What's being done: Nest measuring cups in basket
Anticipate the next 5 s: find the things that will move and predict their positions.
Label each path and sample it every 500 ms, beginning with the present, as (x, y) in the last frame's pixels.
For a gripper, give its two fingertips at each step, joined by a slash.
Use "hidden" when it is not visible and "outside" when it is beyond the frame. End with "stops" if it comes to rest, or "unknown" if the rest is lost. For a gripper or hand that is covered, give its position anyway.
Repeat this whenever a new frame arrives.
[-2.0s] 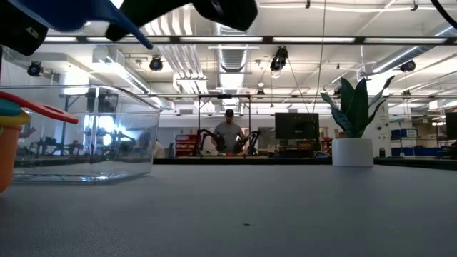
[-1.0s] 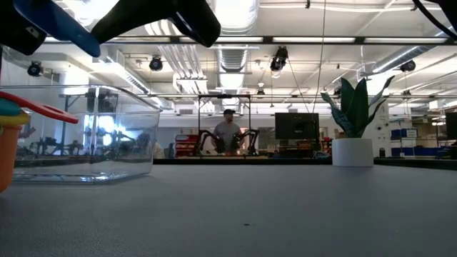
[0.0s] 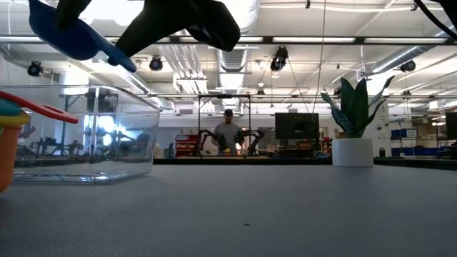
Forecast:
blue measuring cup: (76, 34) (75, 34) (73, 34) (72, 37) (71, 42) (57, 41) (25, 32) (18, 42) (10, 51) (10, 83) (11, 106)
robot's left gripper: outside outside outside outside (45, 23)/(22, 22) (12, 34)/(11, 34) outside outside outside outside outside
robot's right gripper: (77, 24)/(112, 51) (74, 21)/(110, 49) (74, 21)/(110, 49) (72, 18)/(109, 47) (72, 17)/(109, 46) (62, 11)/(103, 45) outside/(105, 11) outside outside outside outside

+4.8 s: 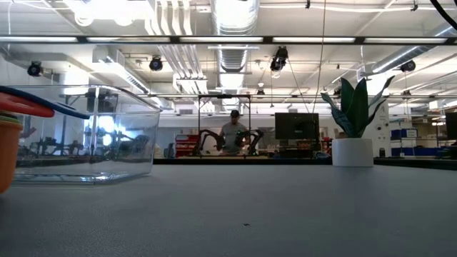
blue measuring cup: (11, 106) (11, 106) (11, 106) (4, 103) (0, 101) (0, 101) (0, 101) (0, 101) (0, 101) (0, 88) (0, 55)
stack of colourful measuring cups: (9, 141) (9, 141) (9, 141) (15, 144) (19, 146) (19, 146) (19, 146) (19, 146) (18, 146) (15, 135) (8, 107)
robot's left gripper: outside outside outside outside outside outside outside (42, 44)/outside (44, 127)/outside (38, 158)/outside (28, 146)/outside
robot's right gripper: outside (88, 1)/(135, 40) (119, 110)/(156, 117) (55, 100)/(109, 120) (67, 110)/(127, 133) (127, 18)/(178, 57) outside outside outside outside outside

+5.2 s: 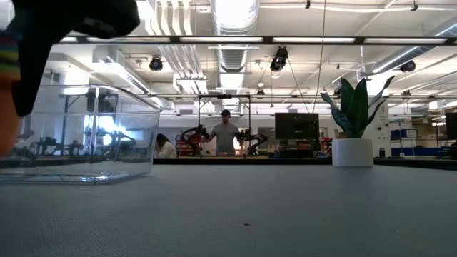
blue measuring cup: (0, 41) hidden hidden hidden (73, 114) (63, 119) (55, 126) stops
stack of colourful measuring cups: (6, 96) (21, 49) (39, 69) (57, 106) (69, 137) (55, 141) (44, 141) stops
robot's left gripper: (24, 113)/outside (53, 31)/(5, 19) (126, 37)/(114, 32) (131, 94)/(124, 93) (125, 131)/(118, 131) (122, 147)/(116, 149) (120, 153)/(114, 155) (125, 119)/(118, 119) outside outside outside

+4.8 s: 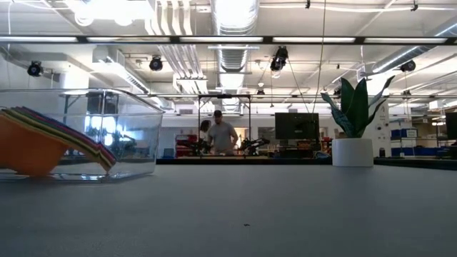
robot's right gripper: outside outside (327, 4)/(327, 4) outside (369, 15)/(369, 15) (366, 22)/(366, 22) (361, 34)/(361, 34) (365, 28)/(365, 28) (375, 27)/(375, 27) (373, 34)/(373, 34) (373, 34)/(373, 34)

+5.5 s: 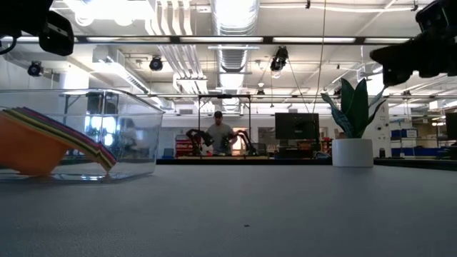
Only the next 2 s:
robot's right gripper: (369, 53)/(369, 53) (353, 62)/(353, 62) (348, 68)/(348, 68) stops

